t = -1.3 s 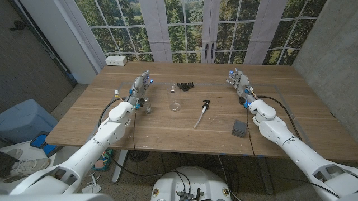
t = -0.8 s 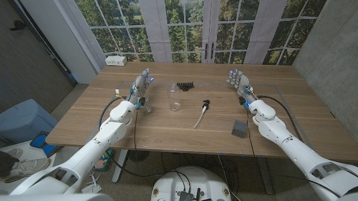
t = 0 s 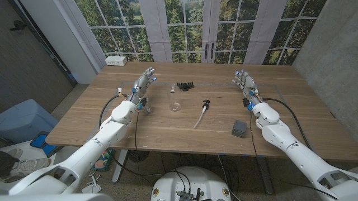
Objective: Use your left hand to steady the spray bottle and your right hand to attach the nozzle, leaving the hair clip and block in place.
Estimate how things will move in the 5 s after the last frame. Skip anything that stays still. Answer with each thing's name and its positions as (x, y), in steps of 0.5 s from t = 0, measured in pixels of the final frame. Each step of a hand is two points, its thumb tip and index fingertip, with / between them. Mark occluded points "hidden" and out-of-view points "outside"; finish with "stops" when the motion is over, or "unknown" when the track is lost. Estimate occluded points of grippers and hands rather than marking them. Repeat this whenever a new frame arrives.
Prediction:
left robot hand: (155, 79)/(151, 68) (159, 79)/(155, 69) (163, 79)/(159, 70) (166, 78)/(162, 69) (169, 75)/(165, 65) (175, 75)/(171, 66) (178, 81)/(174, 71) (179, 86)/(173, 77) (176, 91)/(168, 82) (176, 93)/(168, 84) (179, 95)/(174, 85)
right robot hand: (233, 81)/(237, 72) (236, 82)/(241, 73) (240, 83)/(245, 74) (243, 83)/(249, 75) (246, 85)/(252, 77) (248, 85)/(255, 77) (249, 83)/(255, 75) (248, 82)/(254, 73) (246, 81)/(252, 72) (247, 82)/(253, 73) (249, 83)/(255, 74)

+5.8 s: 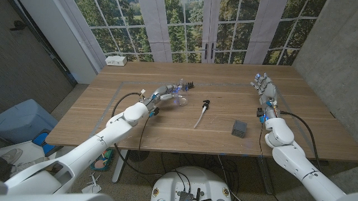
right robot hand: (251, 83)/(258, 75) (252, 84)/(258, 75) (250, 84)/(253, 75) (248, 83)/(247, 74) (240, 81)/(239, 79) (232, 87)/(234, 89) (225, 91)/(230, 94) (218, 95)/(224, 98) (212, 99)/(218, 102) (206, 102)/(213, 105) (202, 104)/(209, 108)

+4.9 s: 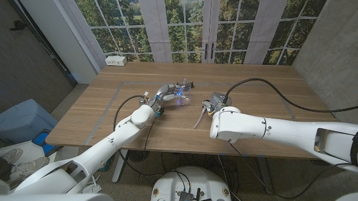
black pump nozzle with white tube: (202, 112) (202, 112) (203, 112) (206, 109) (209, 107) (209, 106) (209, 106) (211, 103) (212, 97) (215, 91) (216, 88)
right robot hand: (203, 103)/(210, 108) (199, 105)/(206, 108) (199, 107)/(205, 108) (201, 107)/(205, 107) (203, 108)/(205, 106) (203, 108)/(205, 106) (203, 107)/(205, 105) (204, 102)/(206, 99) (207, 95)/(209, 92) (212, 90)/(215, 88) (214, 86)/(217, 84)

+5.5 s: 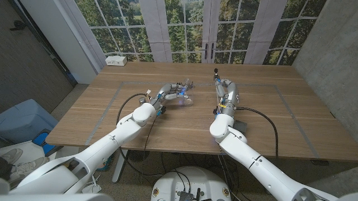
clear plastic spray bottle: (188, 93) (189, 94) (190, 94) (191, 95) (193, 95) (195, 95) (196, 96) stops
black pump nozzle with white tube: (217, 85) (215, 82) (214, 78) (211, 70) (208, 64) (205, 59) (203, 56) (203, 54) stops
left robot hand: (183, 95)/(185, 87) (185, 97)/(186, 88) (186, 97)/(187, 88) (187, 97)/(189, 88) (189, 98)/(190, 88) (193, 99)/(192, 89) (196, 100)/(193, 90) (198, 101)/(195, 90) stops
right robot hand: (216, 82)/(219, 80) (215, 77)/(218, 77) (214, 72)/(216, 71) (212, 64)/(215, 64) (209, 58)/(213, 59) (207, 53)/(210, 54) (205, 50)/(209, 51) (205, 49)/(209, 50) (205, 49)/(209, 49) (206, 50)/(209, 50) (208, 49)/(211, 49)

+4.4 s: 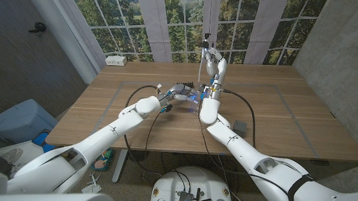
black pump nozzle with white tube: (204, 55) (206, 54) (209, 53) (212, 55) (213, 56) (213, 54) (211, 53) (210, 55) (208, 58) (207, 64) (206, 70)
right robot hand: (205, 50)/(209, 50) (208, 49)/(211, 49) (211, 49)/(215, 48) (214, 50)/(217, 50) (215, 52)/(218, 51) (215, 49)/(219, 49) (214, 49)/(217, 48) (213, 51)/(216, 50) (212, 54)/(215, 54) (210, 59)/(213, 59) (209, 64)/(212, 64)

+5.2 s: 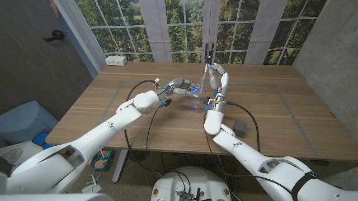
black pump nozzle with white tube: (206, 71) (201, 77) (201, 84) (201, 86) (200, 87) (199, 87) (200, 87) (200, 88) (201, 89) stops
right robot hand: (209, 66)/(212, 65) (211, 74)/(209, 69) (214, 76)/(212, 71) (219, 76)/(216, 71) (223, 74)/(220, 71) (220, 74)/(223, 70) (217, 75)/(220, 70) (214, 77)/(215, 72) (209, 78)/(209, 73) (208, 79)/(206, 73) (206, 78)/(204, 72)

